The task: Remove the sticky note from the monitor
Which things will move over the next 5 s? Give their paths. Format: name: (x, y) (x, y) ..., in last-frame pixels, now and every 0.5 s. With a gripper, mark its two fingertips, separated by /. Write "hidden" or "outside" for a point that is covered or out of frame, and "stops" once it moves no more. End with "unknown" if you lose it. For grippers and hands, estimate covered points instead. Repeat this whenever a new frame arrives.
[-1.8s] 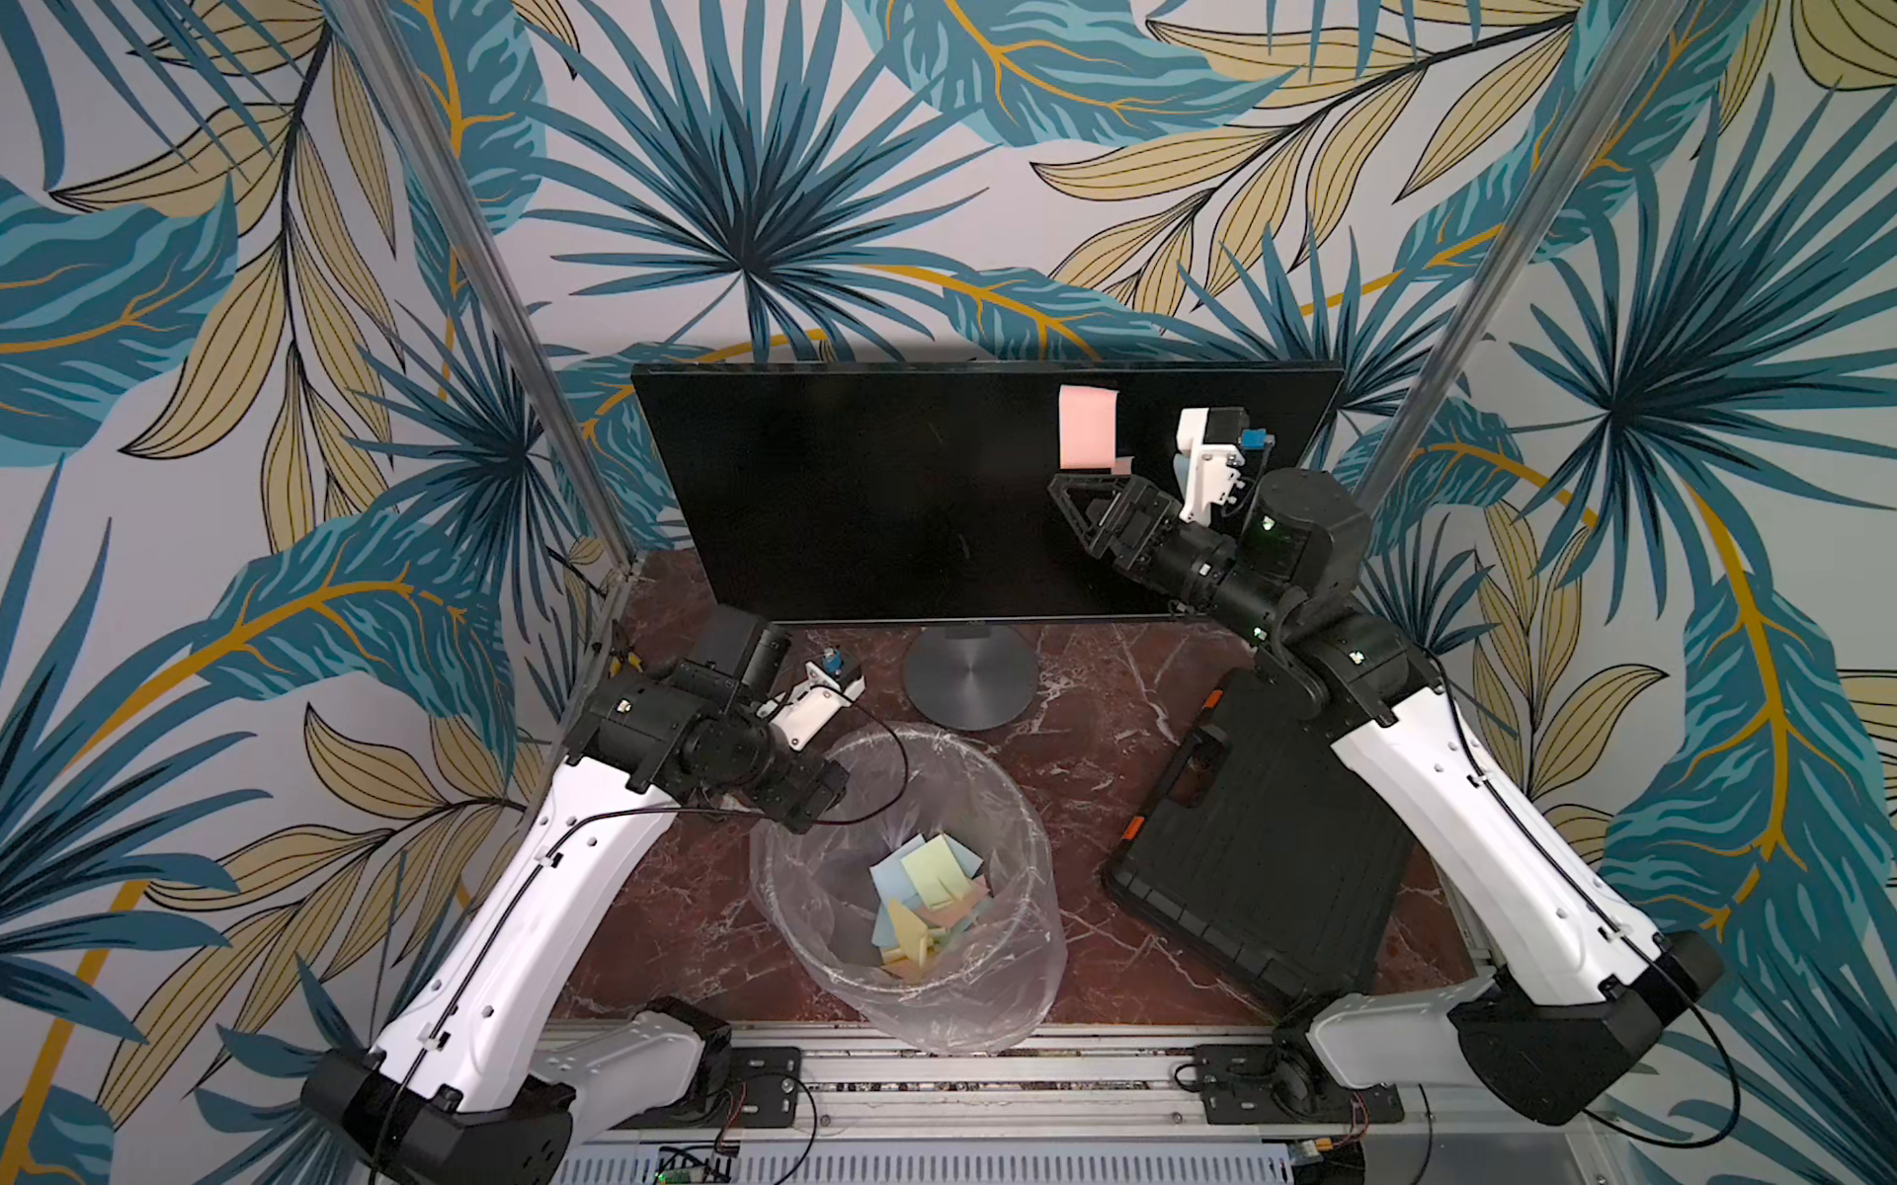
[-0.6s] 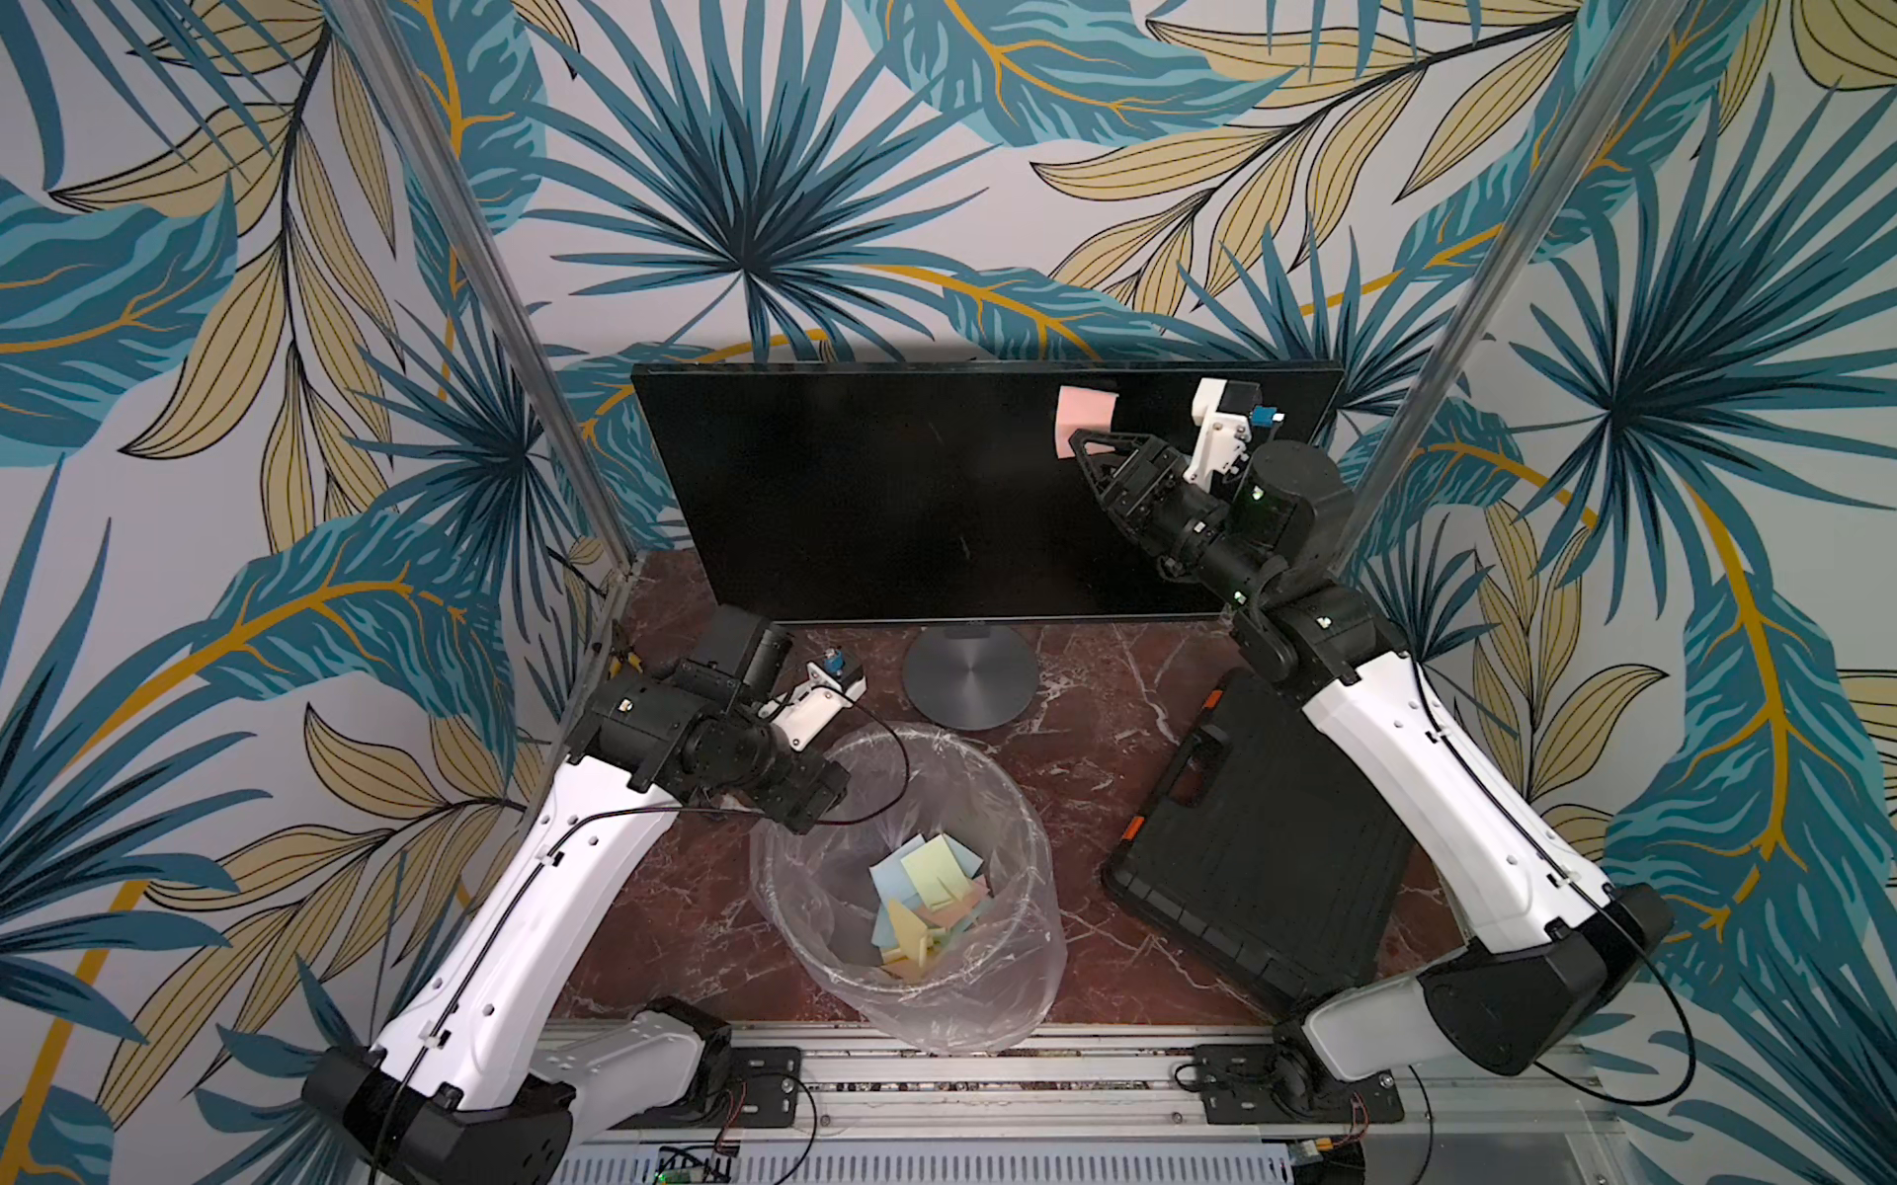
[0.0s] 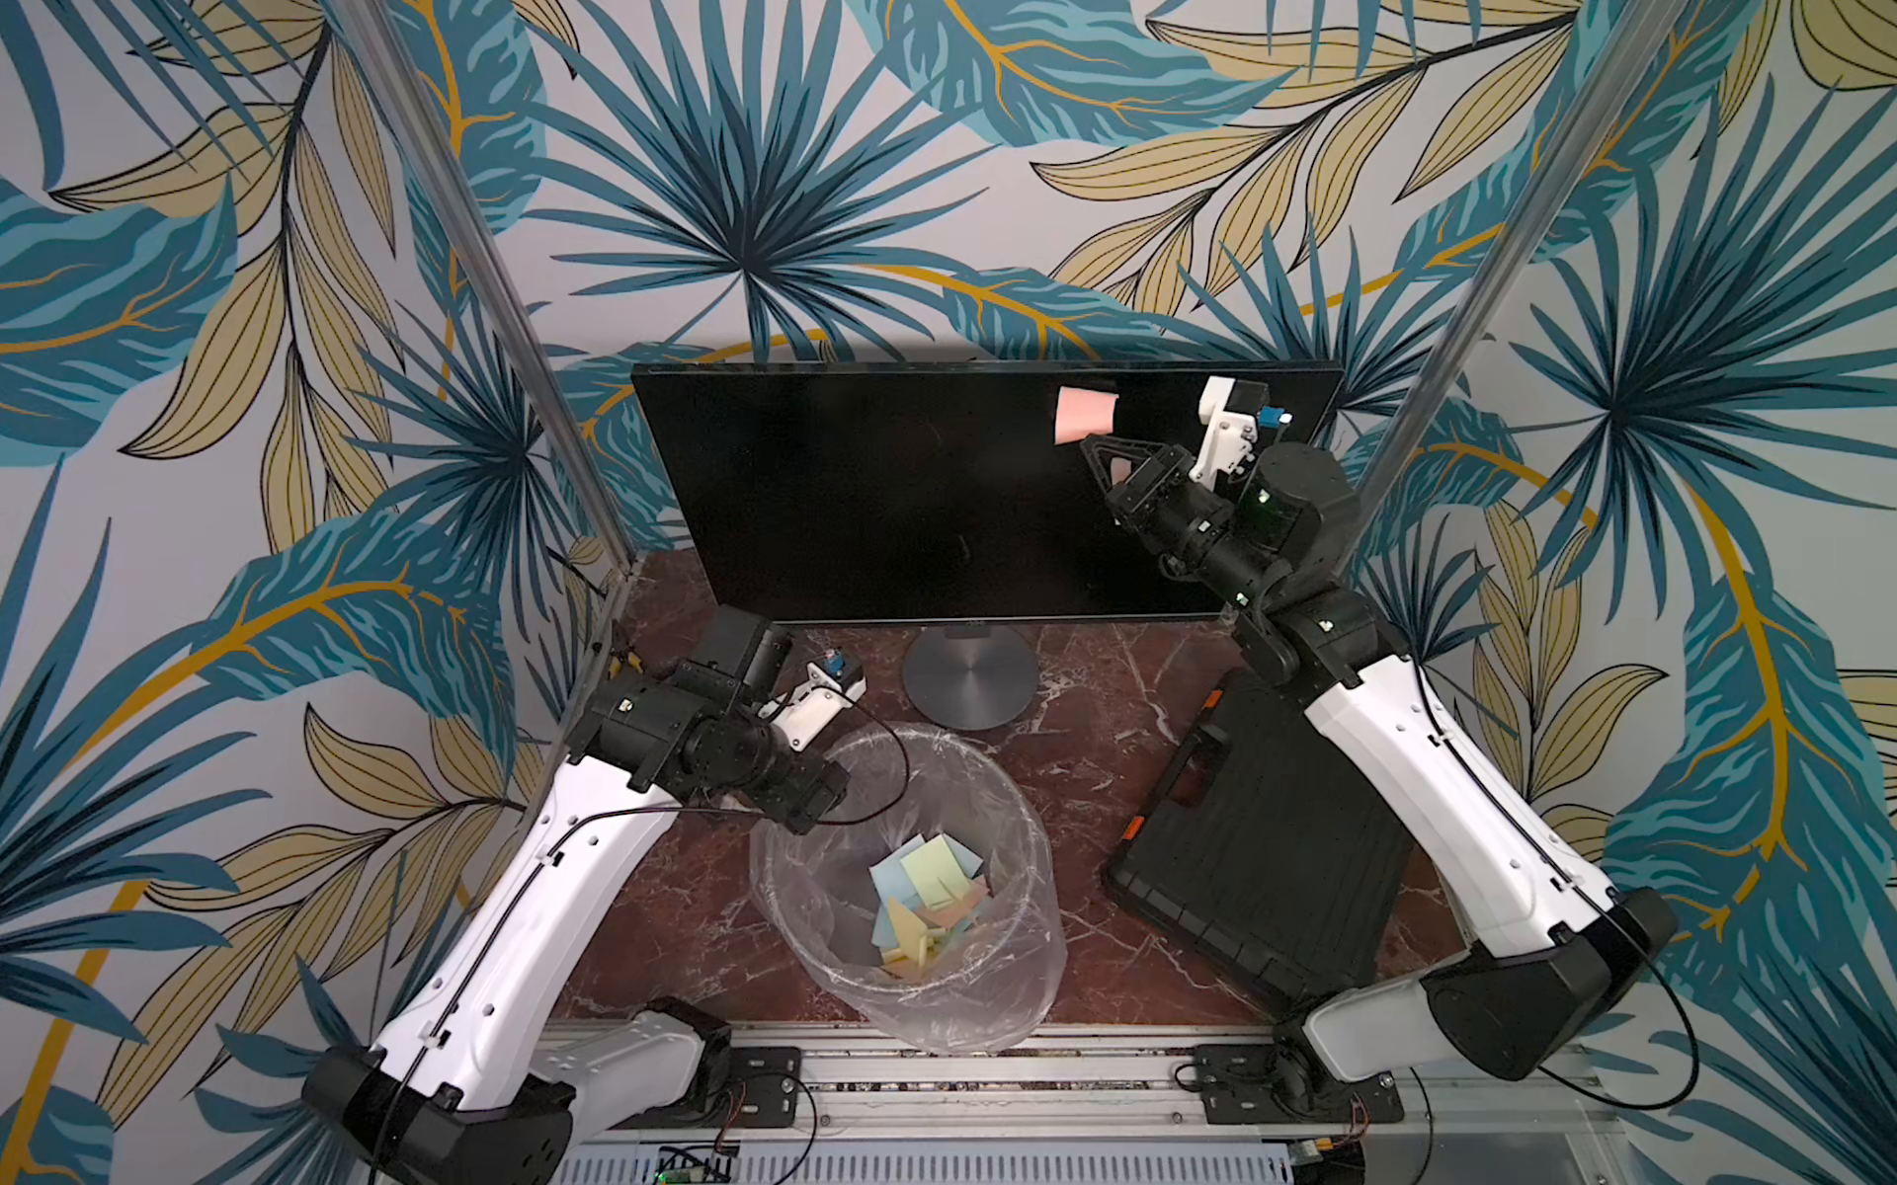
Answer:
wide pink sticky note: (1085, 418) (1085, 423) (1085, 427) (1085, 427) (1085, 427) (1083, 424) (1079, 421) (1065, 447) (1010, 592) (954, 738) (914, 838)
robot's right gripper: (1087, 441)/(1088, 442) (1083, 427)/(1101, 457) (1072, 429)/(1088, 464) (1071, 424)/(1087, 465) (1066, 436)/(1082, 477) (1073, 426)/(1082, 450) (1079, 427)/(1079, 428) (1070, 416)/(1071, 417) (1029, 518)/(1030, 518) (957, 742)/(959, 741) (907, 883)/(930, 840)

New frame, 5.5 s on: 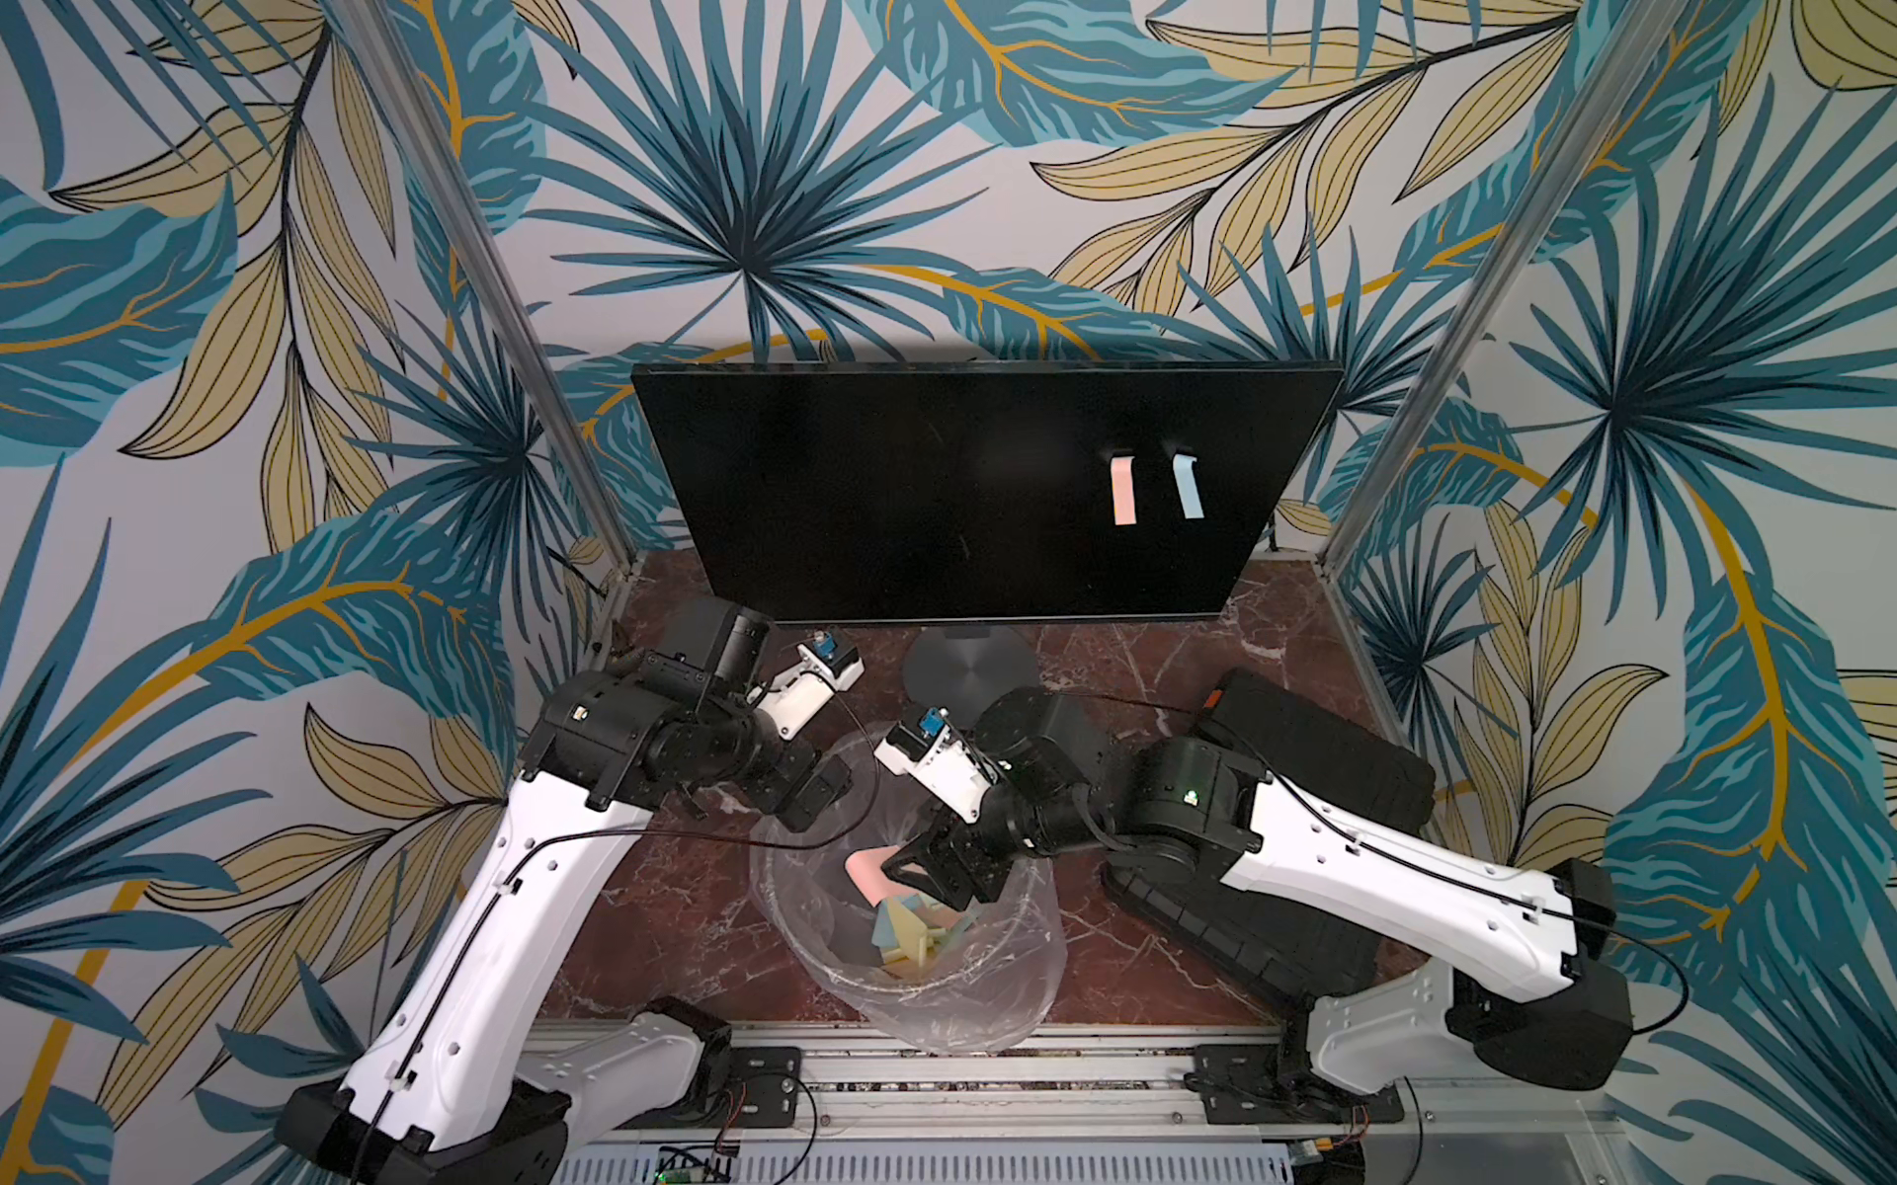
wide pink sticky note: (880, 874) (894, 876) (908, 879) (899, 897) (876, 925) (863, 942) stops
robot's left gripper: (784, 722)/(849, 786) (810, 750)/(859, 832) (816, 760)/(866, 836) (810, 749)/(863, 823) (788, 733)/(845, 800) (791, 743)/(838, 792) stops
robot's right gripper: (887, 871)/(919, 815) (886, 850)/(919, 800) (881, 852)/(910, 804) (898, 836)/(925, 790) (954, 743)/(991, 715) (1155, 610)/(1193, 624) (1181, 531)/(1205, 557) (1189, 479)/(1206, 504) (1187, 482)/(1198, 499) stops

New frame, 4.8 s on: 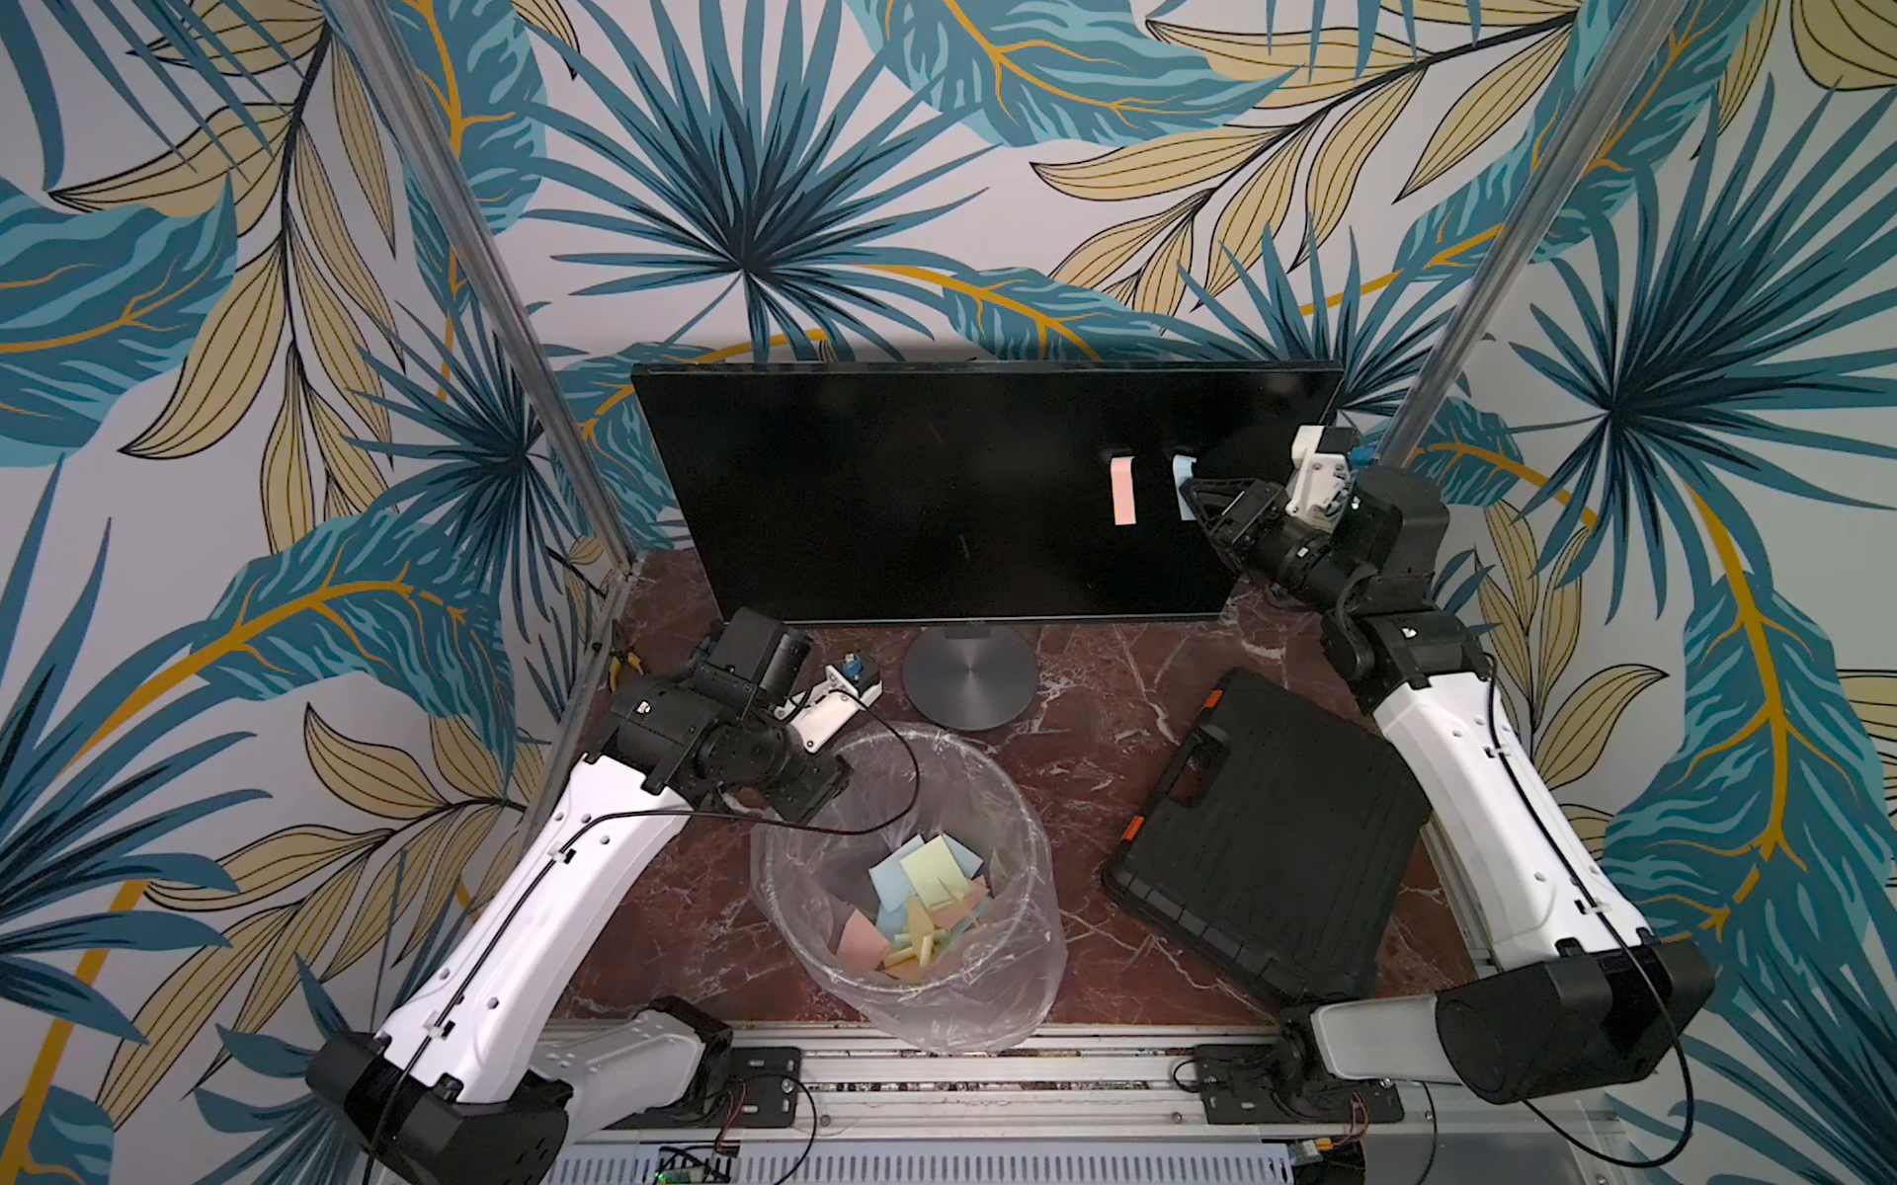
narrow blue sticky note: (1189, 486) (1196, 483) (1203, 480) (1119, 588) (1036, 695) (952, 803) (920, 847) (889, 880) (892, 859) (895, 847) (885, 837)
robot's left gripper: (805, 747)/(842, 787) (802, 744)/(846, 790) (796, 734)/(858, 797) (775, 722)/(844, 782) (757, 722)/(831, 775) (769, 725)/(840, 775) (775, 731)/(845, 782) (787, 740)/(850, 799) (810, 765)/(860, 838) (819, 764)/(867, 842) (824, 739)/(878, 812)
robot's right gripper: (1185, 485)/(1193, 499) (1195, 486)/(1196, 487) (1213, 482)/(1213, 483) (1186, 559)/(1187, 560) (1035, 704)/(1036, 704) (961, 799)/(961, 797) (887, 884)/(912, 842) (857, 886)/(892, 825) (842, 859)/(881, 804) (838, 851)/(872, 814) (836, 838)/(867, 813)

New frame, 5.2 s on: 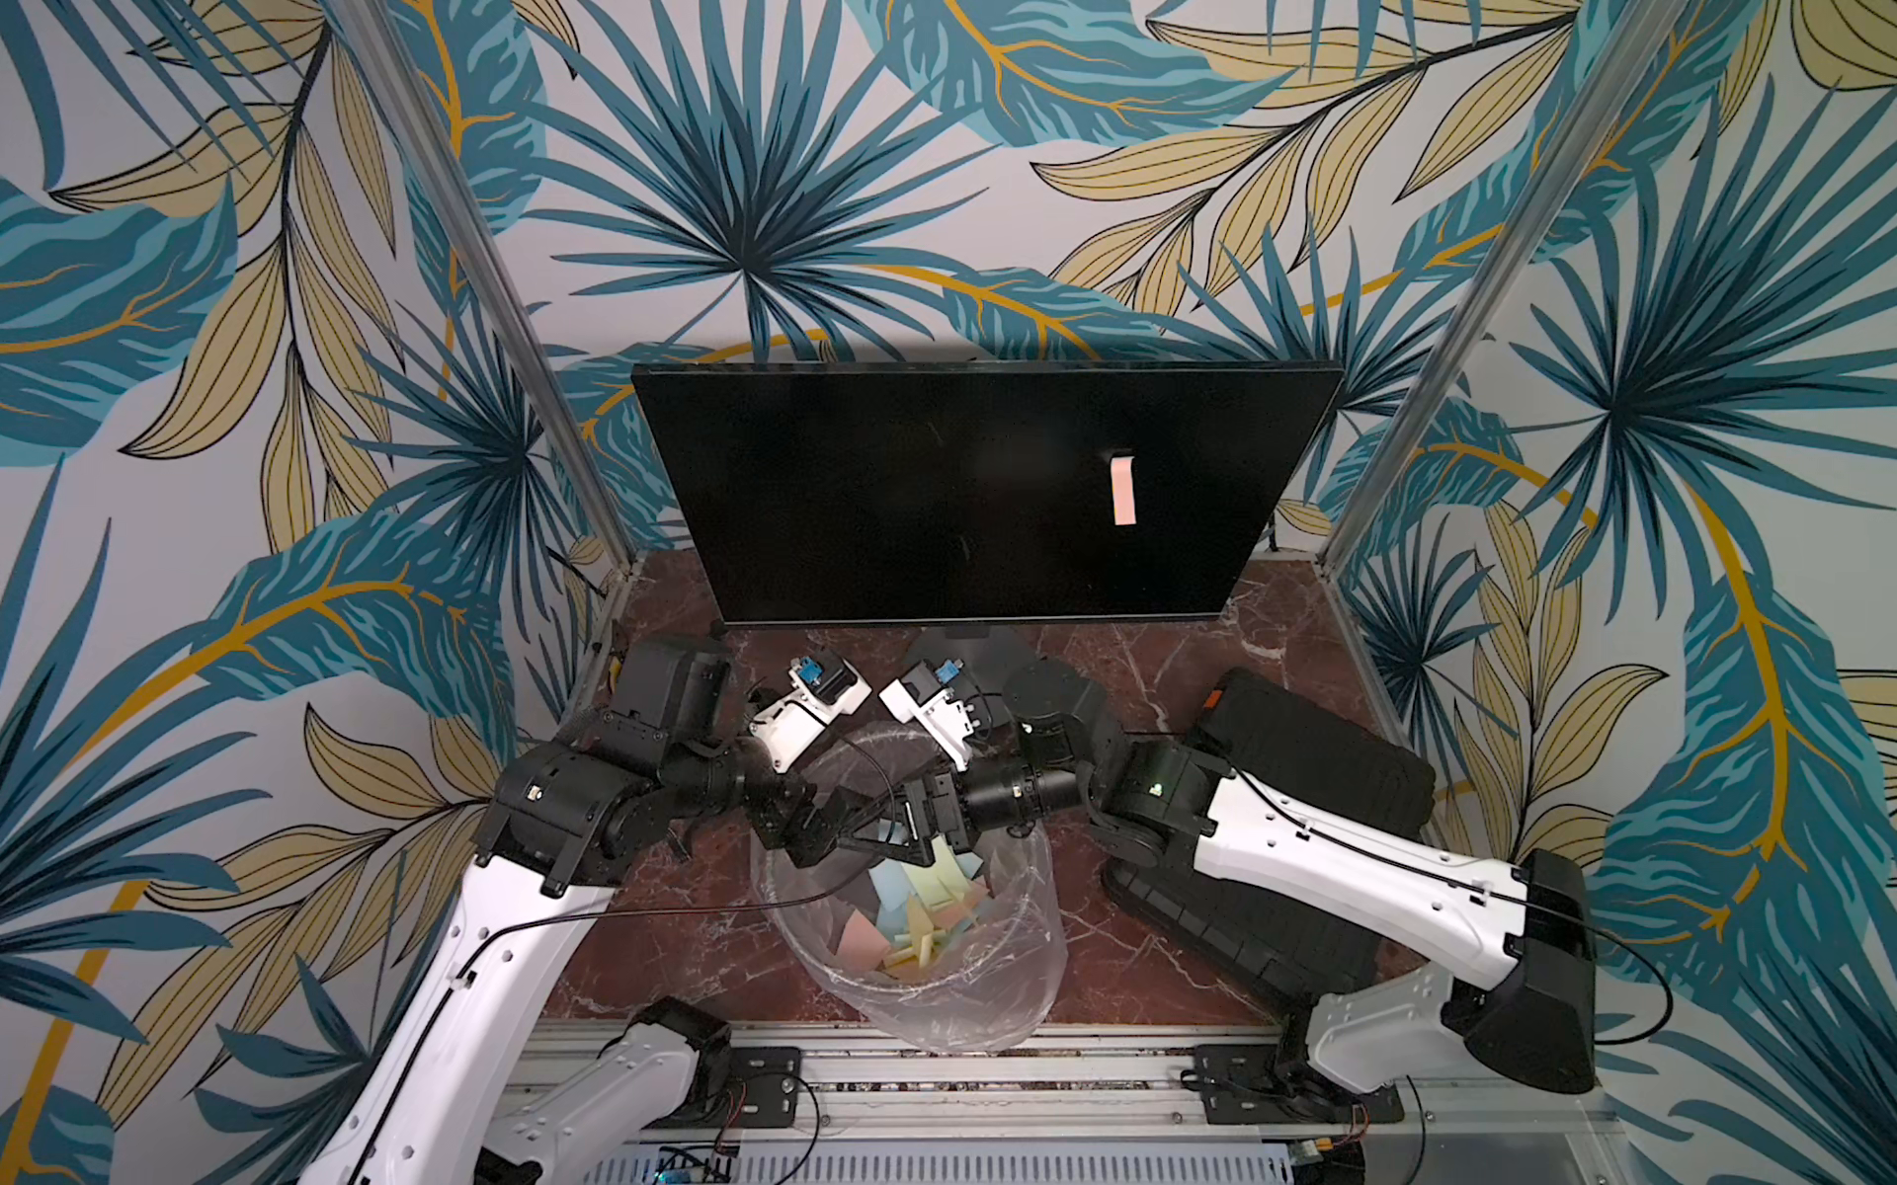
narrow blue sticky note: (880, 832) (882, 833) (893, 843) (922, 874) stops
robot's left gripper: (832, 736)/(885, 808) (837, 730)/(890, 801) (830, 733)/(885, 807) (831, 740)/(884, 812) (799, 696)/(864, 766) (779, 726)/(844, 788) (783, 740)/(844, 799) (794, 745)/(847, 797) stops
robot's right gripper: (836, 837)/(866, 814) (837, 837)/(866, 816) (855, 832)/(878, 799) (873, 815)/(878, 766) (917, 788)/(961, 746) (1067, 689)/(1123, 678) (1116, 607)/(1165, 620) (1122, 544)/(1159, 562) (1110, 499)/(1141, 517) (1108, 488)/(1125, 498) (1118, 491)/(1119, 492)

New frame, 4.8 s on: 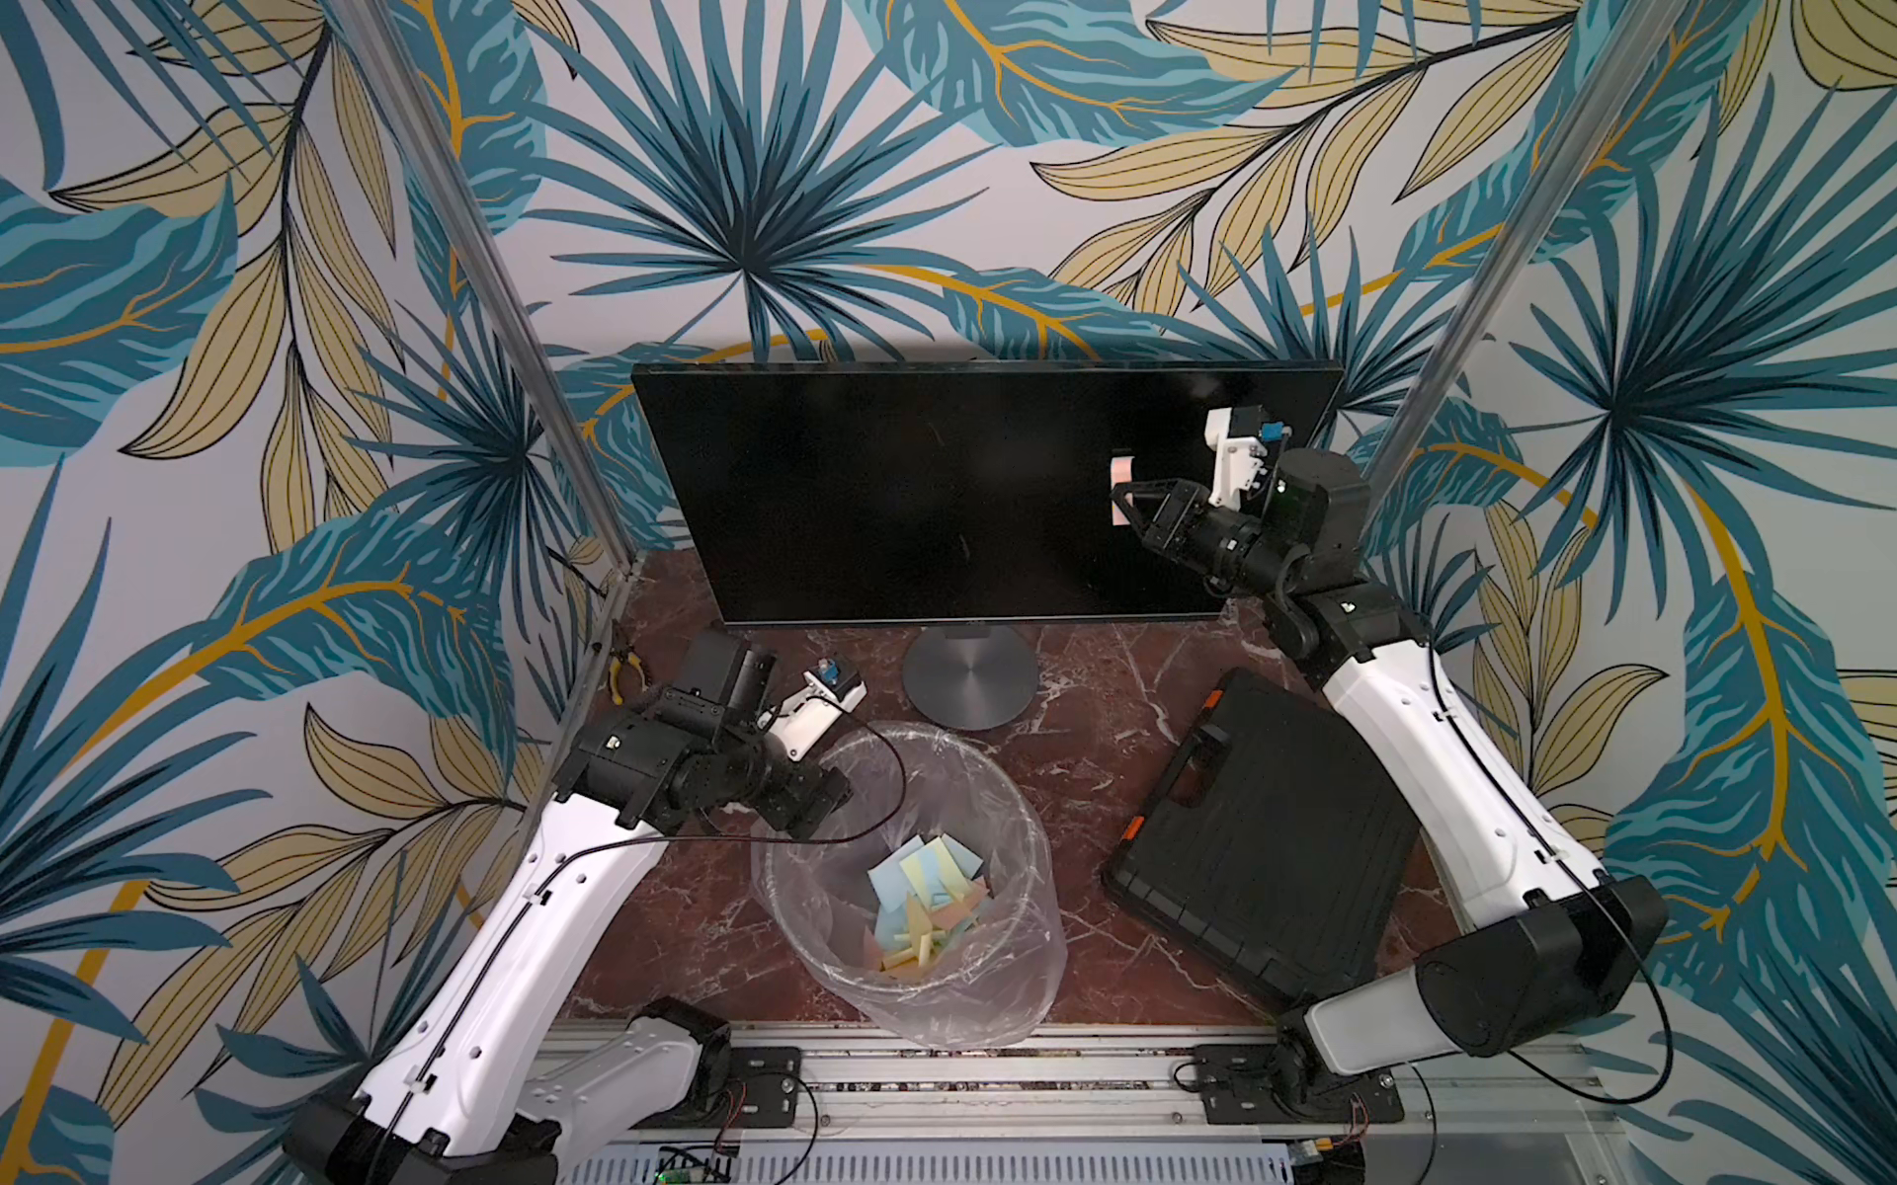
narrow pink sticky note: (1123, 489) (1136, 482) (1115, 526) (1070, 604) (999, 699) (921, 799) (874, 857) (874, 852) stops
robot's left gripper: (798, 745)/(849, 795) (797, 744)/(849, 796) (795, 739)/(855, 800) (791, 707)/(856, 776) (767, 707)/(836, 775) (767, 713)/(836, 782) (797, 715)/(859, 787) (819, 735)/(876, 809) (829, 746)/(885, 817) (816, 746)/(873, 819) (811, 751)/(867, 828)
robot's right gripper: (1115, 490)/(1121, 494) (1128, 485)/(1129, 486) (1140, 495)/(1141, 496) (1090, 589)/(1091, 589) (931, 775)/(932, 774) (887, 867)/(898, 852) (874, 858)/(900, 825) (866, 839)/(899, 806) (871, 830)/(905, 796) (876, 824)/(920, 782) (871, 815)/(921, 777)

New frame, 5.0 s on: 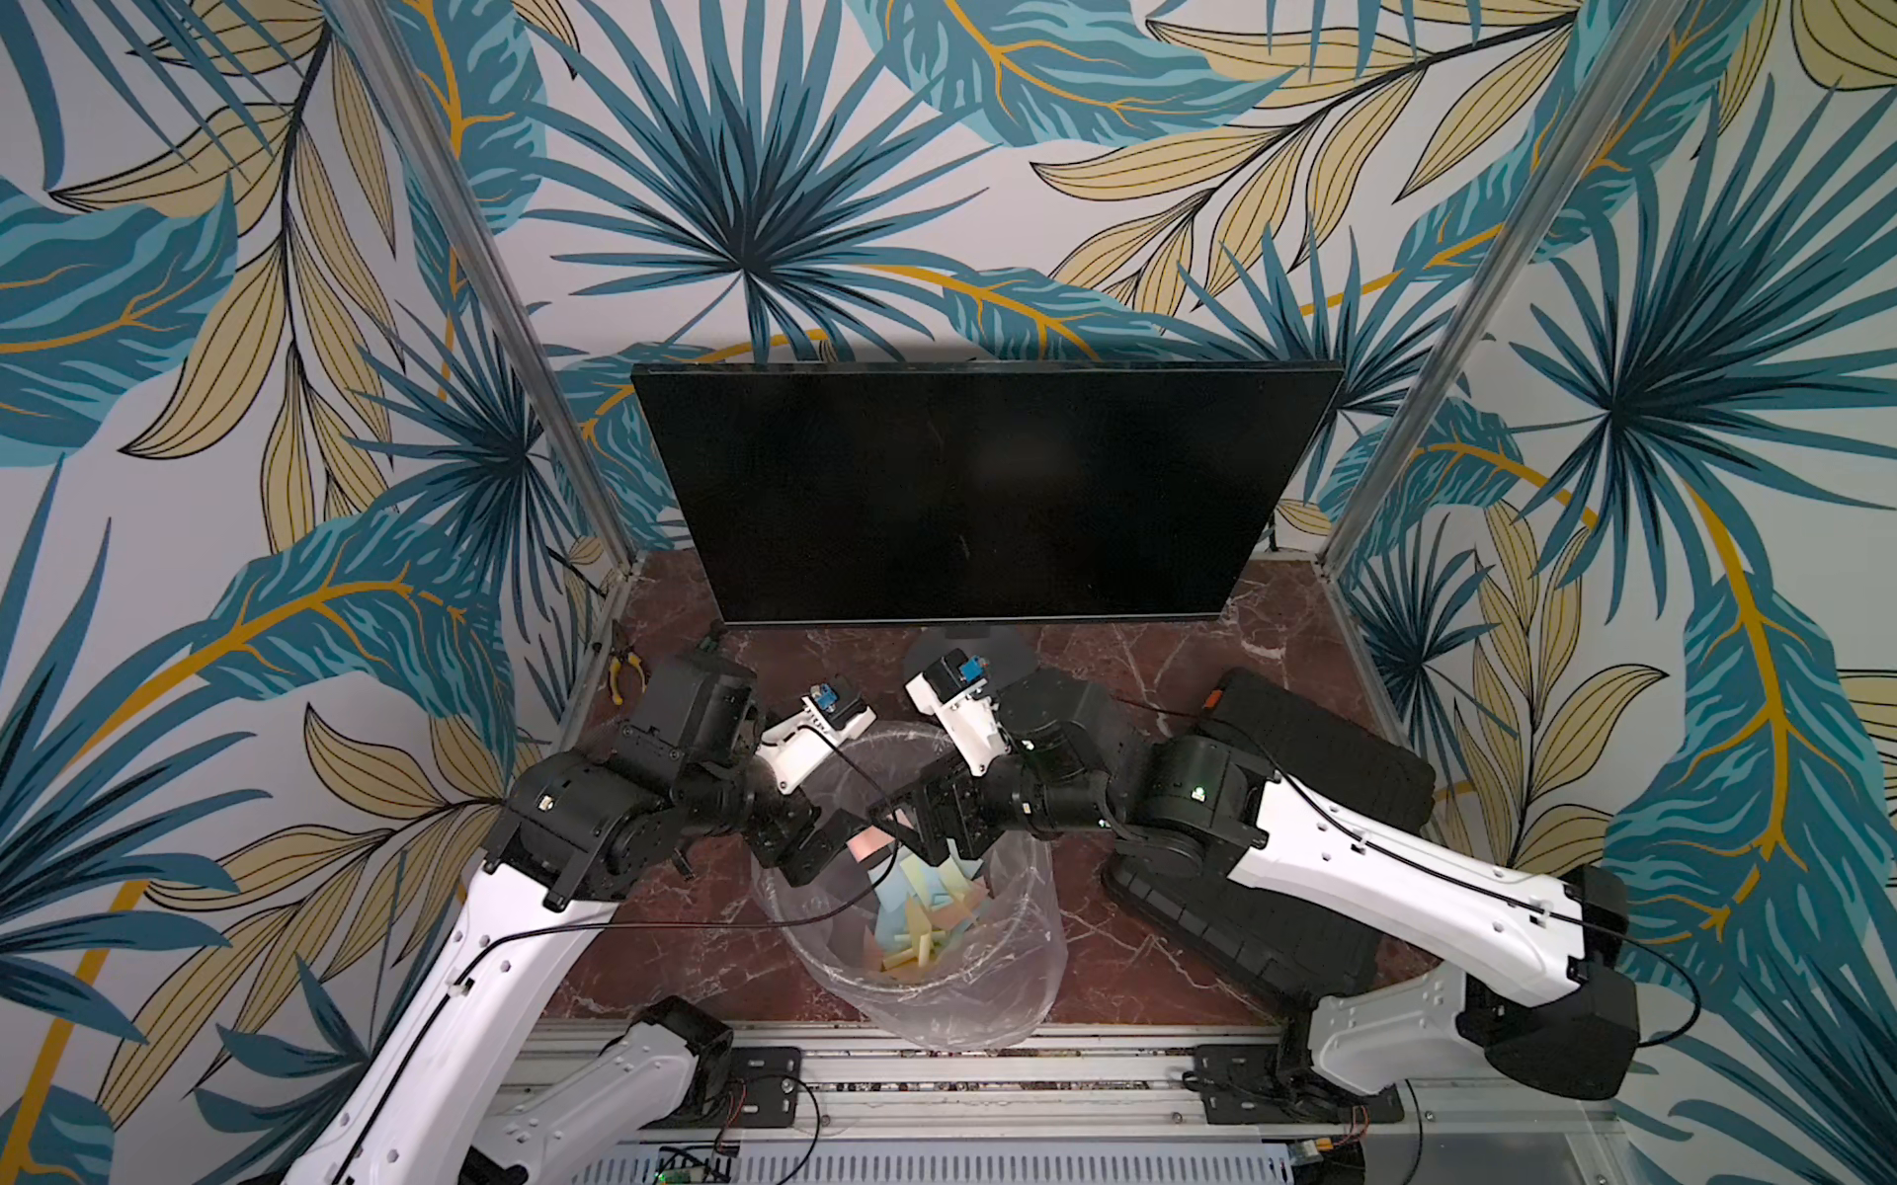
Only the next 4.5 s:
narrow pink sticky note: (874, 838) (896, 838) (910, 851) (920, 871) (931, 892) stops
robot's left gripper: (811, 751)/(867, 828) (812, 743)/(861, 833) (847, 767)/(886, 856) (841, 766)/(885, 849) (819, 754)/(868, 841) (745, 708)/(820, 782) (632, 690)/(727, 711) (642, 730)/(725, 737) (691, 717)/(764, 726) (719, 706)/(791, 716)
robot's right gripper: (871, 815)/(921, 777) (888, 820)/(940, 785) (880, 823)/(926, 788) (876, 821)/(921, 786) (922, 774)/(976, 740) (1023, 718)/(1100, 691) (1230, 689)/(1323, 704) (1244, 733)/(1334, 761) (1236, 720)/(1327, 740) (1231, 720)/(1325, 730)

